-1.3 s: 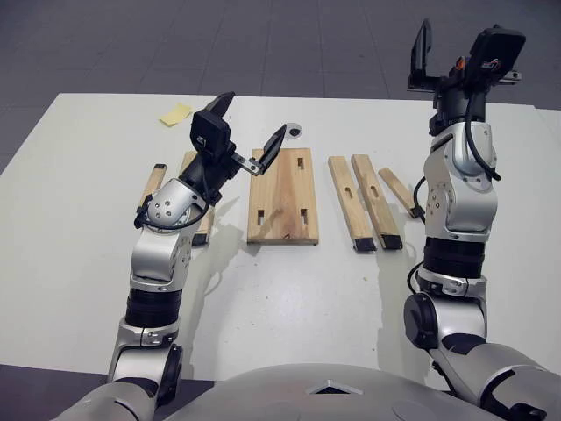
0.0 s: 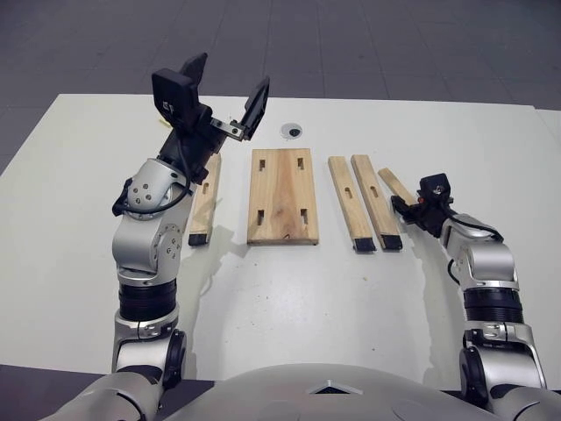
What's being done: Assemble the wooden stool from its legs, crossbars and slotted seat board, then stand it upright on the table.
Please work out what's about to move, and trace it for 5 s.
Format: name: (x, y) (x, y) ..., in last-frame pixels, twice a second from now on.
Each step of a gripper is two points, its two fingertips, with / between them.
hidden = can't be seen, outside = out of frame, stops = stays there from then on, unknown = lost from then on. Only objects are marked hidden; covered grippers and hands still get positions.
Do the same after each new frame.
short wooden crossbar: (400, 192) (380, 151) (360, 109) (339, 79) (334, 89) (329, 97) (326, 100) (268, 122) (210, 143) (163, 160) (161, 162)
left gripper: (206, 54)/(267, 77) (251, 51)/(293, 64) (296, 49)/(319, 51) (333, 46)/(340, 40) (327, 52)/(334, 46) (321, 57)/(327, 52) (314, 62)/(320, 58) (252, 89)/(260, 85) (191, 116)/(200, 112) (142, 138)/(151, 134) (138, 141)/(147, 137)
right gripper: (394, 196)/(420, 189) (374, 161)/(399, 152) (355, 126)/(379, 115) (334, 100)/(357, 87) (329, 108)/(350, 95) (324, 116)/(345, 102) (321, 120)/(341, 106) (345, 114)/(381, 103) (369, 108)/(421, 99) (388, 103)/(452, 96) (388, 103)/(452, 96)

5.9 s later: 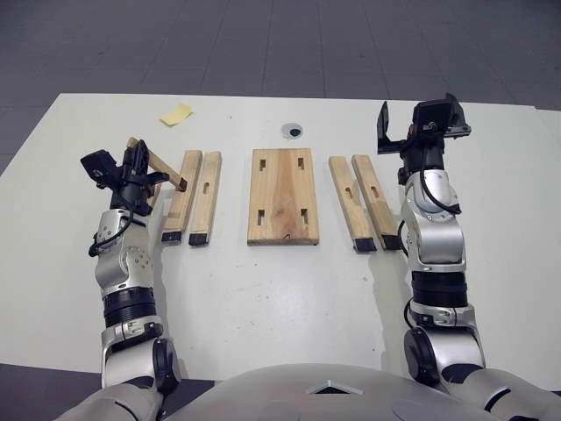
short wooden crossbar: (158, 164) (158, 165) (158, 165) (160, 166) (163, 166) (163, 167) (164, 168) (168, 167) (166, 168) (164, 170) (168, 169)
left gripper: (132, 144)/(142, 139) (136, 144)/(146, 141) (139, 143)/(152, 141) (139, 136)/(160, 132) (139, 129)/(168, 124) (121, 121)/(163, 116) (98, 114)/(155, 110) (104, 111)/(163, 106) (107, 98)/(165, 95) (111, 85)/(166, 85) (113, 51)/(175, 53)
right gripper: (385, 101)/(449, 93) (379, 102)/(442, 92) (374, 102)/(436, 91) (369, 100)/(431, 88) (363, 98)/(425, 85) (361, 97)/(423, 85) (359, 96)/(422, 85) (358, 93)/(419, 81) (356, 94)/(417, 81) (354, 95)/(415, 82) (354, 100)/(414, 88)

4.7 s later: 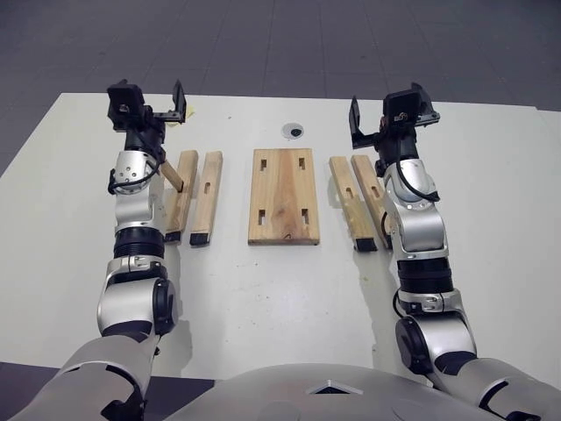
short wooden crossbar: (168, 170) (168, 168) (168, 167) (165, 167) (163, 168) (162, 168) (161, 165) (156, 161) (145, 34) (228, 17) (279, 33)
slotted wooden leg: (181, 196) (179, 196) (180, 196) (180, 196) (180, 196) (180, 196) (178, 194) (177, 190) (177, 69) (252, 62) (299, 78)
left gripper: (124, 80)/(178, 80) (105, 31)/(172, 35) (108, 81)/(175, 86) (126, 169)/(182, 173) (139, 201)/(189, 206) (144, 203)/(190, 207) (161, 208)/(185, 210) (163, 205)/(184, 206) (150, 100)/(183, 105) (216, 88)/(245, 103) (257, 100)/(281, 120)
right gripper: (354, 96)/(415, 82) (354, 102)/(413, 91) (355, 109)/(414, 99) (356, 116)/(415, 106) (356, 119)/(415, 109) (354, 121)/(413, 109) (353, 121)/(411, 110) (352, 116)/(410, 105) (374, 46)/(413, 68) (347, 10)/(368, 31) (327, 6)/(340, 24)

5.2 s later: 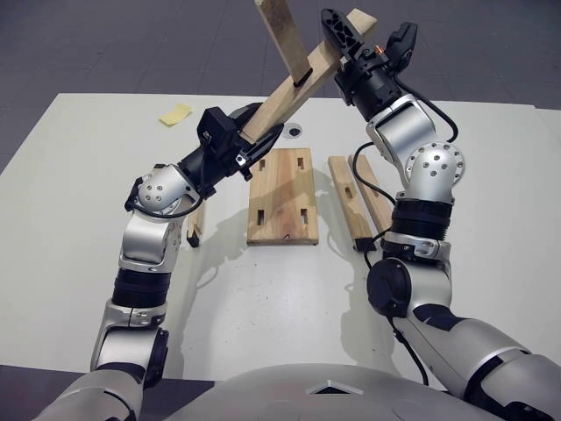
short wooden crossbar: (285, 39) (297, 53) (309, 67) (323, 111) (338, 162) (329, 163) (318, 165) (301, 177) (300, 172) (313, 165) (316, 163)
slotted wooden leg: (305, 82) (325, 86) (345, 90) (359, 130) (371, 179) (367, 173) (361, 167) (346, 166) (344, 159) (357, 150) (361, 148)
slotted wooden seat board: (282, 196) (282, 196) (282, 196) (282, 196) (282, 196) (283, 195) (284, 193) (286, 191) (289, 185) (297, 178) (299, 177)
left gripper: (261, 103)/(284, 125) (260, 117)/(284, 145) (258, 131)/(284, 165) (220, 123)/(257, 143) (173, 109)/(224, 110) (168, 102)/(217, 90) (161, 92)/(195, 58) (142, 83)/(169, 42) (144, 77)/(170, 34) (168, 71)/(199, 31) (176, 72)/(207, 33)
right gripper: (324, 10)/(337, 28) (349, 23)/(359, 38) (373, 37)/(381, 49) (387, 86)/(395, 96) (399, 145)/(407, 153) (391, 135)/(400, 142) (377, 128)/(391, 131) (348, 128)/(370, 128) (343, 121)/(367, 122) (348, 130)/(372, 128) (364, 94)/(411, 90)

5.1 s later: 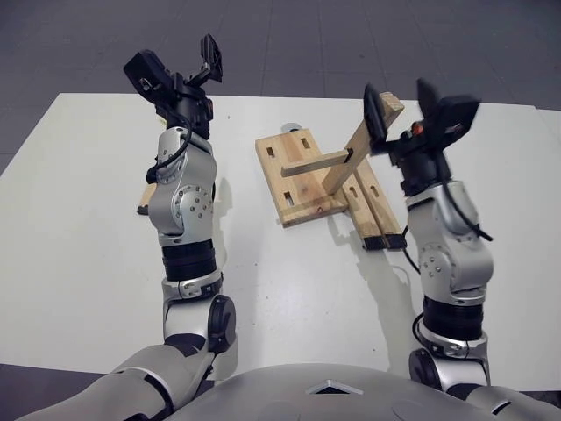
slotted wooden leg: (378, 202) (377, 202) (377, 202) (393, 182) (412, 158) (432, 133) (402, 81) (339, 66) (328, 81) (321, 74) (257, 57)
left gripper: (176, 73)/(208, 34) (162, 58)/(206, 30) (166, 63)/(216, 42) (169, 74)/(219, 55) (172, 84)/(222, 66) (174, 94)/(225, 77) (225, 53)/(259, 39) (285, 0)/(309, 0) (313, 2)/(326, 0) (293, 1)/(304, 0) (210, 0)/(218, 0)
right gripper: (368, 84)/(421, 80) (395, 154)/(449, 148) (374, 203)/(419, 193) (387, 194)/(427, 186) (404, 179)/(439, 175) (422, 163)/(452, 163) (402, 133)/(434, 120) (357, 131)/(390, 103) (348, 139)/(380, 111) (348, 144)/(388, 112) (389, 126)/(442, 103)

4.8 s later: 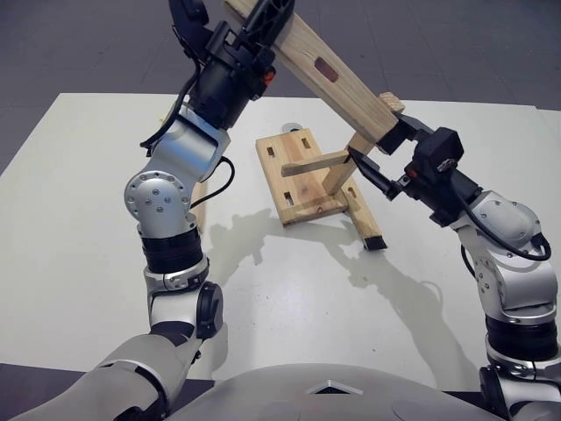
short wooden crossbar: (316, 163) (316, 163) (316, 163) (290, 168) stops
slotted wooden leg: (361, 148) (359, 148) (360, 149) (337, 159) (335, 160) (334, 161) (333, 161) (333, 163) stops
slotted wooden seat board: (299, 177) (299, 177) (298, 177) (288, 178) (288, 179) (288, 179) (288, 178) stops
slotted wooden leg: (316, 69) (152, 43) (171, 136) (190, 140) (210, 154) (221, 157) (228, 154) (237, 155) (242, 158) stops
left gripper: (280, 0)/(289, 0) (88, 6)/(95, 6) (140, 95)/(153, 89) (160, 99)/(174, 93) (177, 116)/(192, 109) (191, 118)/(207, 112) (201, 114)/(219, 108) (217, 115)/(236, 111) (224, 119)/(244, 114) stops
right gripper: (348, 147)/(394, 113) (457, 92)/(521, 88) (365, 159)/(417, 139) (339, 169)/(386, 129) (336, 172)/(381, 136) (346, 142)/(401, 110) (362, 96)/(434, 69) (381, 33)/(470, 11) (324, 63)/(401, 27) (265, 115)/(308, 73) (264, 134)/(287, 106)

